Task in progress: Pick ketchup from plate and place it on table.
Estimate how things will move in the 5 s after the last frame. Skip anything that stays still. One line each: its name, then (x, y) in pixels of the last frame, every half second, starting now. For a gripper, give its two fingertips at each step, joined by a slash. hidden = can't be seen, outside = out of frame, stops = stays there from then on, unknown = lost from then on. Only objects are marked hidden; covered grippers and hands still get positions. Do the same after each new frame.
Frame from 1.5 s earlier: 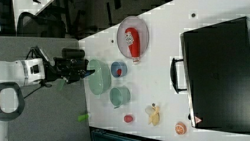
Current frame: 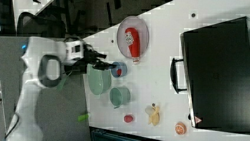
red ketchup bottle: (133, 44) (133, 44) (132, 43) (132, 43) (131, 42) (121, 44) (106, 49) (95, 55) (120, 71) (140, 83) (144, 84)
black robot gripper: (116, 66)/(106, 56) (132, 53)/(125, 52) (136, 48)/(131, 47) (137, 45)/(131, 45) (137, 42)/(132, 42) (127, 45)/(122, 45) (112, 50)/(108, 50) (102, 56)/(98, 57) (126, 73)/(121, 72) (142, 86)/(136, 83) (126, 85)/(118, 80)

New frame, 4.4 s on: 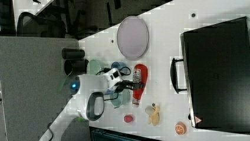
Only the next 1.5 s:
red ketchup bottle: (139, 83) (143, 84) (147, 84) (151, 84)
black robot gripper: (145, 86)/(139, 84) (129, 85)/(122, 80) (113, 85)/(104, 77) (99, 85)/(88, 74)

